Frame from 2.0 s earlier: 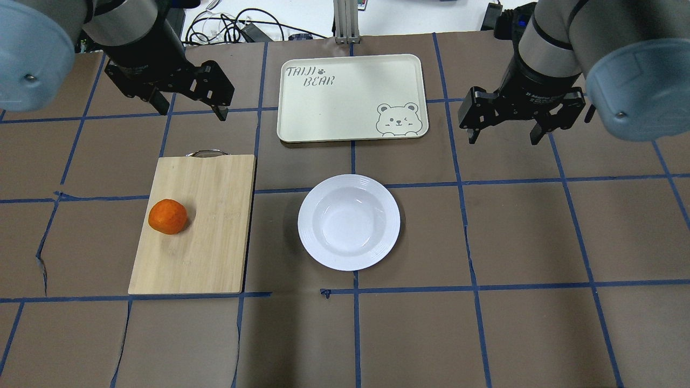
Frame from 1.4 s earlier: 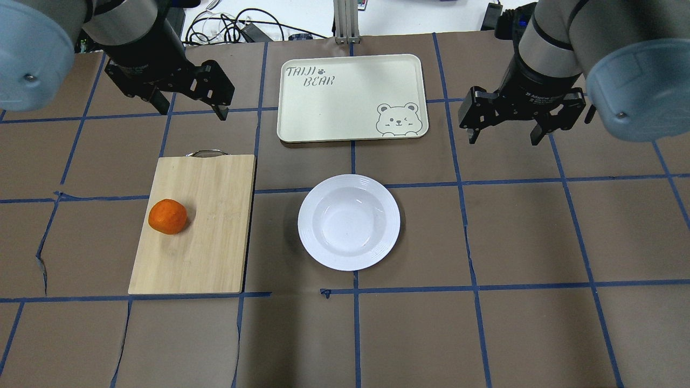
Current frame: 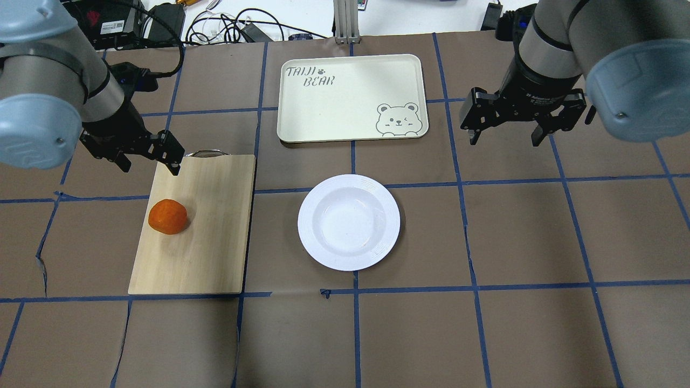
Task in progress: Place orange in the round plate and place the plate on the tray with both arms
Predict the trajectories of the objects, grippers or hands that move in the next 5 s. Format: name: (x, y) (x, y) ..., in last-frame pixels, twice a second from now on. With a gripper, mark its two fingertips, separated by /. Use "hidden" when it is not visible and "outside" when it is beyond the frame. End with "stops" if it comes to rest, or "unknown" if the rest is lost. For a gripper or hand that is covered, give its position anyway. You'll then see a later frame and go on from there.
orange: (168, 217) (169, 217) (172, 219) (185, 205) (241, 194) (314, 199) (350, 210) (367, 215) (367, 221) stops
robot's left gripper: (131, 169)/(176, 171) (148, 205)/(186, 212) (158, 217)/(186, 224) (163, 203)/(190, 208) (226, 195)/(254, 195) (304, 197)/(332, 196) (336, 219)/(363, 216) (324, 202)/(363, 196) (271, 164)/(319, 158) (189, 127)/(240, 129) (177, 113)/(229, 117)
robot's right gripper: (474, 140)/(530, 142) (474, 140)/(530, 142) (474, 140)/(530, 142) (474, 140)/(530, 142) (475, 138)/(531, 140) (476, 137)/(531, 138) (477, 136)/(533, 139) (476, 138)/(530, 141) (462, 138)/(511, 143) (425, 138)/(466, 147) (398, 158)/(431, 167)

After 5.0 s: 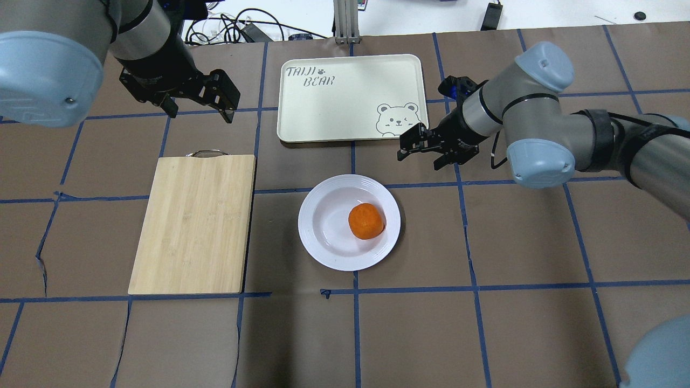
orange: (367, 221) (367, 221) (367, 221) (367, 221) (367, 221) (364, 217) (347, 199) (330, 183) (326, 149) (330, 114) (333, 81)
white round plate: (349, 222) (349, 222) (349, 222) (349, 222) (349, 222) (348, 219) (347, 209) (345, 186) (346, 149) (348, 116) (350, 86)
robot's right gripper: (400, 156)/(433, 165) (379, 172)/(409, 178) (365, 187)/(394, 190) (364, 195)/(393, 197) (362, 196)/(390, 198) (365, 198)/(383, 199) (372, 196)/(375, 196) (371, 177)/(373, 177) (375, 135)/(377, 136) (377, 100)/(379, 101) (376, 82)/(378, 83)

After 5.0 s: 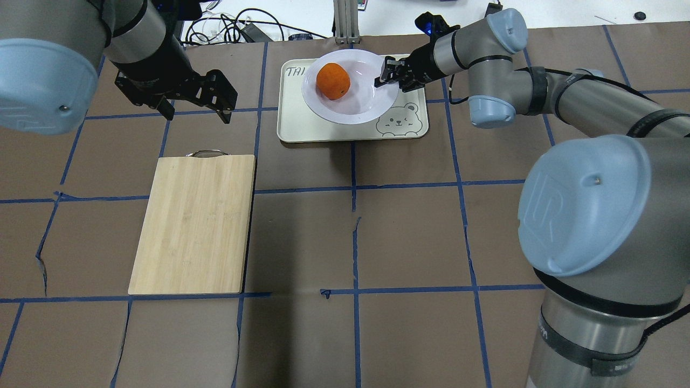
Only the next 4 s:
orange: (333, 81) (335, 85) (336, 91) (336, 99) stops
robot's right gripper: (376, 82)/(378, 83) (376, 83)/(378, 84) (377, 90)/(378, 91) (378, 88)/(388, 92) (384, 75)/(411, 88) (406, 85)/(440, 98) (429, 101)/(468, 112) (444, 104)/(486, 112) (464, 98)/(511, 104)

